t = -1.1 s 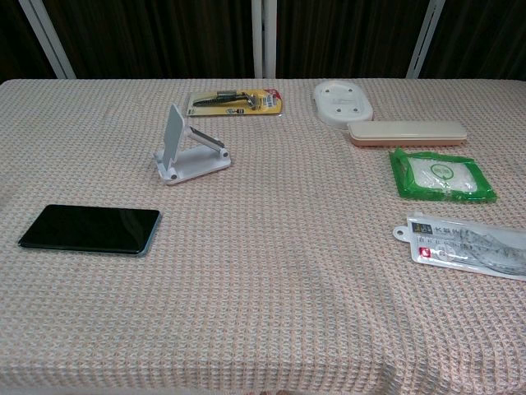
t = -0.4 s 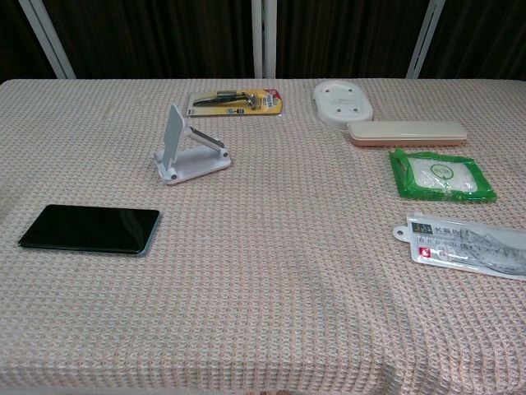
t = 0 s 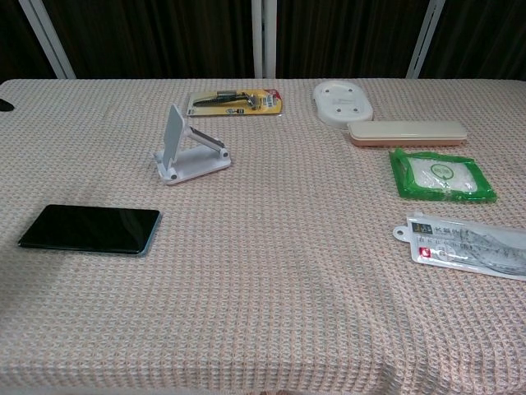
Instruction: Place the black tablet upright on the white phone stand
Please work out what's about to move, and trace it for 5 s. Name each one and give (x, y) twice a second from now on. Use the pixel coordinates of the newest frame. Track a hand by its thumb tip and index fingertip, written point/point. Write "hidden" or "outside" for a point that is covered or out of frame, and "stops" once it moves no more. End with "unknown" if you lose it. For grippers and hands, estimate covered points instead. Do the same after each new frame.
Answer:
black smartphone: (91, 230) (91, 230) (91, 230) (91, 230) (91, 230) (90, 229) (88, 224) (80, 193) (85, 135) (123, 83) (153, 85)
black and silver robot hand: (0, 185)/(13, 108) (83, 242)/(112, 164) (102, 259)/(134, 189) (97, 258)/(130, 200) (97, 258)/(130, 207) (98, 256)/(130, 207) (96, 251)/(126, 200) (88, 219)/(113, 165) (96, 154)/(104, 105) (134, 84)/(121, 57) (167, 81)/(150, 61)

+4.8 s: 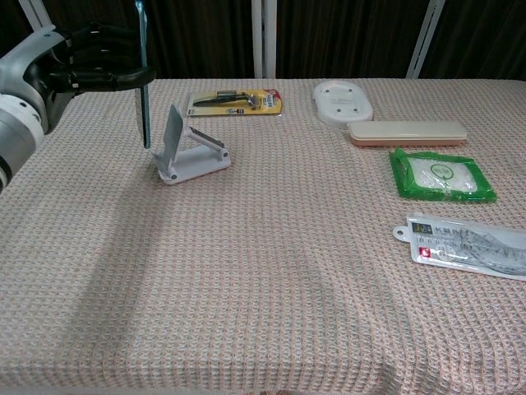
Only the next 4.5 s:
black smartphone: (142, 77) (169, 95) (174, 110) (168, 114) (168, 116) (172, 117) stops
black and silver robot hand: (155, 73)/(138, 53) (183, 93)/(167, 72) (189, 112)/(173, 88) (181, 115)/(164, 92) (181, 117)/(165, 95) (185, 122)/(169, 95) (180, 117)/(167, 91) (182, 115)/(157, 83) (150, 96)/(121, 64) outside

